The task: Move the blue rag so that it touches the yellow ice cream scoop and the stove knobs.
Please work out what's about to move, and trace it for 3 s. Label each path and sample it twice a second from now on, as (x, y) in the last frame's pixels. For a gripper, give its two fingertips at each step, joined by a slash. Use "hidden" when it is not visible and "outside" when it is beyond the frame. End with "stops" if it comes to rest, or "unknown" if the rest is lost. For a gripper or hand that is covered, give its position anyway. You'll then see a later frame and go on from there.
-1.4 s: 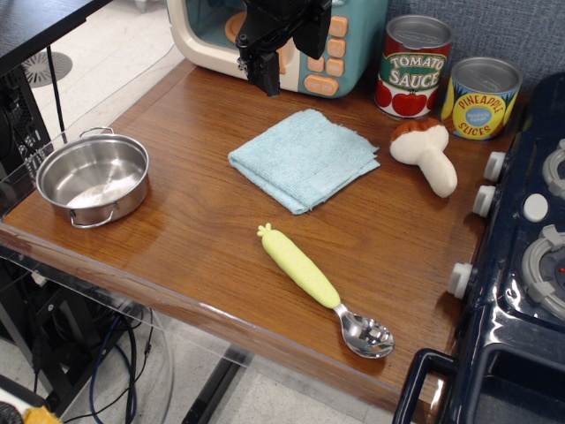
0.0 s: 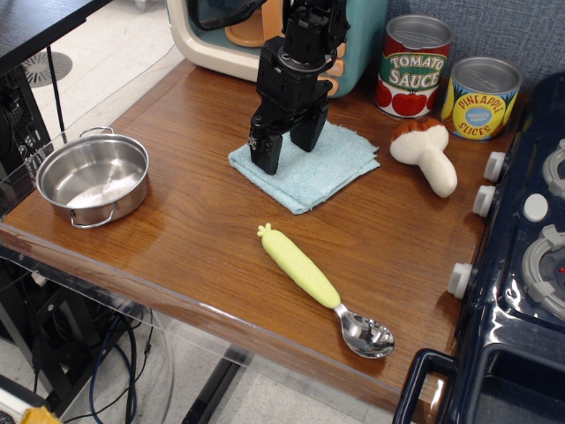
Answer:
light blue folded rag: (305, 160) (328, 180) (359, 209) (391, 243) (395, 250) (393, 249) (391, 249)
black robot gripper: (268, 172)/(305, 150) (289, 191)/(329, 168) (316, 217)/(362, 196) (342, 250)/(396, 231) (347, 256)/(402, 239) (346, 239)/(404, 220) (343, 217)/(406, 195)

